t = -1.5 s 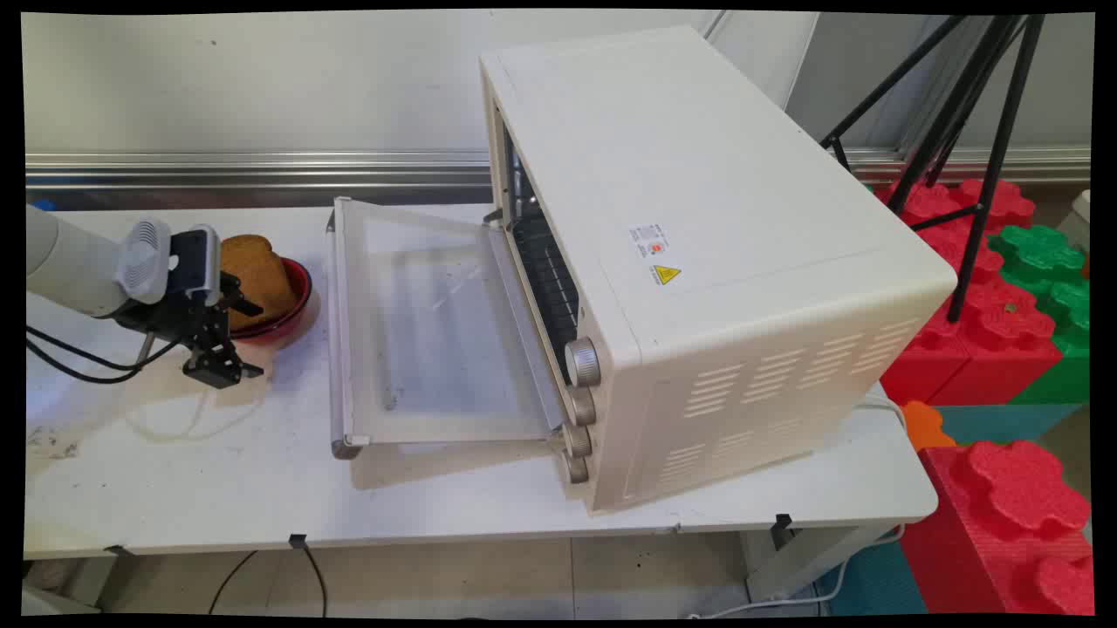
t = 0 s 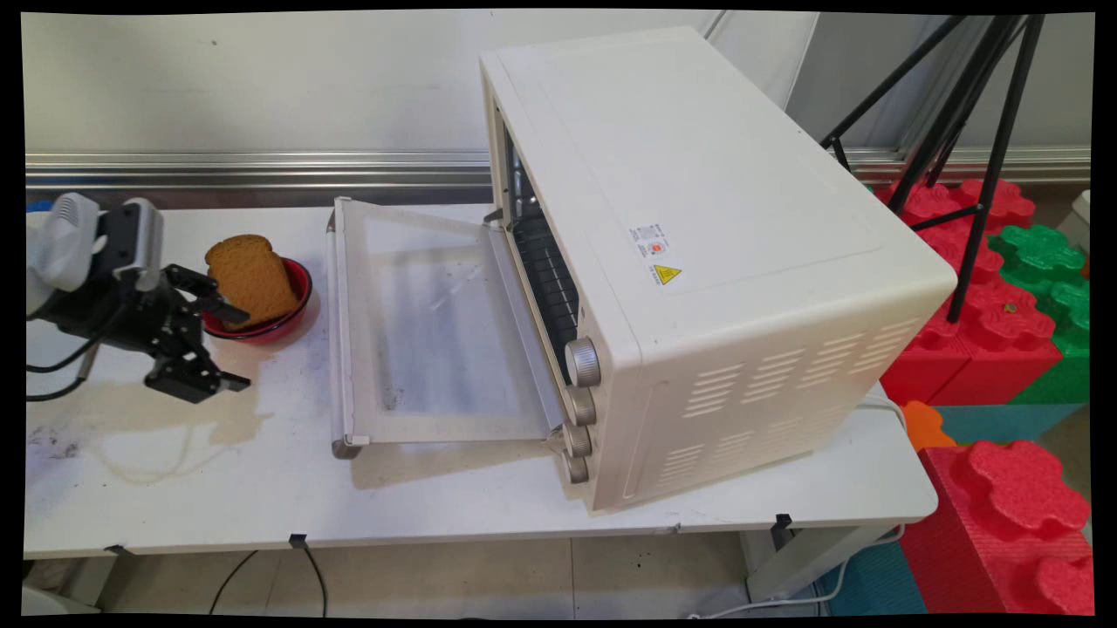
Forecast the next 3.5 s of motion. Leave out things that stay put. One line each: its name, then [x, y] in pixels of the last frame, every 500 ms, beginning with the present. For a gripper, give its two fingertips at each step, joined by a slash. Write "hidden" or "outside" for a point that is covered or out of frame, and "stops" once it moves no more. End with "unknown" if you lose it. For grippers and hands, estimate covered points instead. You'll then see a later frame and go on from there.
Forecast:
glass oven door: [431, 323] [431, 323] [431, 322] [434, 314] [436, 306] [444, 296] [475, 275] [499, 258]
black robot gripper: [246, 318]/[248, 382] [288, 325]/[290, 381] [327, 331]/[328, 379] [341, 331]/[343, 367] [355, 331]/[357, 355] [375, 324]/[376, 337] [416, 285]/[415, 296] [449, 255]/[447, 263]

